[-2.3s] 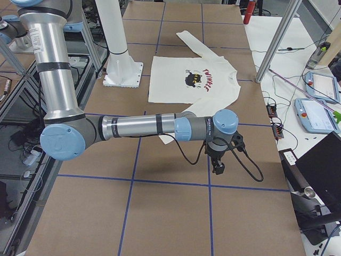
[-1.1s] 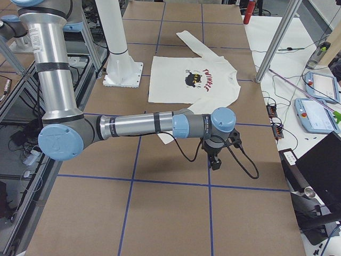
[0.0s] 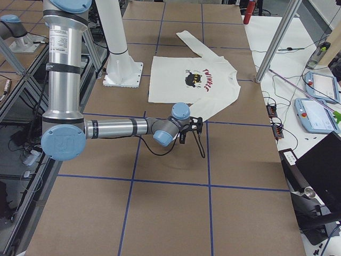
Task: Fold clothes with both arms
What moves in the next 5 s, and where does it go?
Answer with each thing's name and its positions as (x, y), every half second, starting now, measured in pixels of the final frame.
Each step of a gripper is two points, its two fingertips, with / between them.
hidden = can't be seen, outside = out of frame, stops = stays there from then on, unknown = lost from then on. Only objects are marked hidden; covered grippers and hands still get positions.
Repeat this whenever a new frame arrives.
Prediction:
cream long-sleeve shirt: (196, 84) (196, 84) (196, 84) (196, 84) (196, 83) (196, 83) (196, 80) (196, 78) stops
robot's left gripper: outside outside outside outside outside outside outside outside outside (205, 0)/(202, 3) (202, 16)/(199, 19)
robot's right gripper: (184, 128)/(183, 141) (171, 134)/(169, 146) (169, 134)/(165, 146) (169, 135)/(165, 146) (167, 141)/(167, 142) (174, 122)/(174, 123) (199, 74)/(199, 74) (209, 52)/(209, 53) (202, 49)/(202, 49) (195, 44)/(194, 48) (203, 36)/(201, 46)

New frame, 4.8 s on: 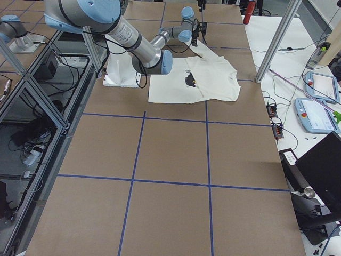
robot's left gripper: (204, 10)/(200, 13) (198, 23)/(196, 27) (190, 25)/(189, 28) (187, 27)/(187, 31) (185, 29)/(185, 32) (184, 31)/(184, 33) (184, 32)/(184, 32) (187, 35)/(187, 35) (193, 57)/(193, 57) (194, 82)/(194, 83) (190, 82)/(192, 83)
robot's right gripper: (198, 37)/(197, 46) (211, 45)/(207, 56) (216, 62)/(213, 74) (218, 64)/(215, 75) (219, 64)/(216, 76) (218, 65)/(215, 77) (218, 67)/(214, 79) (217, 71)/(214, 83) (211, 96)/(210, 110) (209, 105)/(208, 120) (208, 103)/(207, 118)

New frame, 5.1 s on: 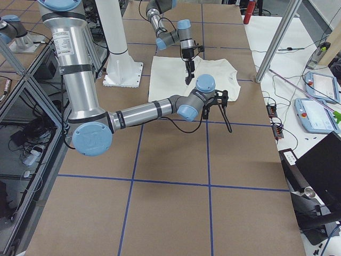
robot's left gripper: (191, 77)/(193, 78) (196, 58)/(198, 58) (192, 49)/(192, 51) (190, 48)/(191, 50) (190, 49)/(191, 51) (190, 49)/(191, 51) (178, 50)/(180, 54) (160, 52)/(162, 58) (154, 54)/(157, 60) (154, 57)/(156, 60) (153, 57)/(153, 57)
robot's right gripper: (207, 101)/(206, 116) (190, 89)/(186, 102) (164, 83)/(158, 94) (153, 90)/(148, 98) (152, 96)/(147, 103) (151, 100)/(149, 103) (150, 99)/(150, 99) (150, 97)/(150, 97) (151, 96)/(150, 96) stops

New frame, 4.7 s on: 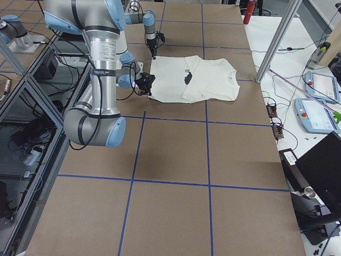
cream long-sleeve shirt: (194, 79) (193, 79) (192, 78) (189, 78) (187, 78) (196, 79) (203, 80) stops
robot's left gripper: (154, 57)/(155, 59) (152, 56)/(152, 56) (152, 52)/(152, 52) (153, 45)/(154, 46) (160, 44)/(160, 44) (193, 47)/(193, 47) (210, 52)/(210, 53) (212, 56)/(213, 56) (213, 57)/(213, 57) (217, 52)/(218, 53) (217, 51)/(219, 52)
robot's right gripper: (151, 95)/(151, 95) (151, 92)/(151, 93) (150, 89)/(150, 90) (144, 81)/(144, 82) (148, 79)/(148, 79) (185, 84)/(185, 85) (211, 94)/(211, 94) (217, 101)/(217, 101) (219, 103)/(218, 103) (218, 93)/(215, 99) (194, 88)/(189, 96)

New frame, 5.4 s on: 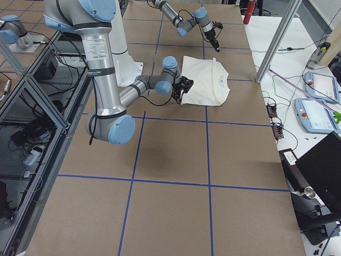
cream long-sleeve shirt: (205, 82) (205, 82) (203, 82) (201, 83) (195, 84) (181, 87) (166, 90) (159, 92) (159, 92) (167, 88) (177, 84)
robot's left gripper: (217, 51)/(219, 52) (217, 51)/(219, 52) (215, 49)/(217, 50) (203, 41)/(204, 41) (192, 38)/(194, 38) (182, 45)/(183, 45) (172, 55)/(175, 56) (172, 61)/(174, 62) (170, 63)/(171, 65) (170, 65)/(170, 65) (187, 60)/(187, 60)
robot's right gripper: (186, 92)/(180, 100) (187, 98)/(181, 105) (185, 101)/(184, 102) (183, 98)/(183, 98) (164, 92)/(163, 92) (135, 85)/(135, 85) (123, 84)/(123, 84) (131, 81)/(127, 86) (152, 77)/(144, 87) (155, 78)/(147, 88) (156, 79)/(148, 89)

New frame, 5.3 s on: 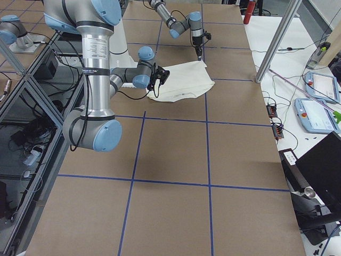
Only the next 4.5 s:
cream long-sleeve shirt: (182, 82) (185, 82) (189, 81) stops
robot's left gripper: (200, 61)/(200, 61) (218, 64)/(218, 64) (220, 64)/(221, 64) (218, 59)/(218, 59) (217, 59)/(218, 59) (217, 59)/(218, 59) (217, 59)/(218, 59) (217, 59)/(217, 59) (219, 54)/(220, 55) (219, 52)/(220, 52)
robot's right gripper: (161, 80)/(154, 90) (167, 82)/(162, 93) (169, 79)/(165, 89) (170, 77)/(167, 86) (168, 81)/(167, 84) (167, 83)/(167, 84) (165, 85)/(165, 86) (165, 83)/(164, 87) (164, 77)/(159, 86) (163, 80)/(156, 88)

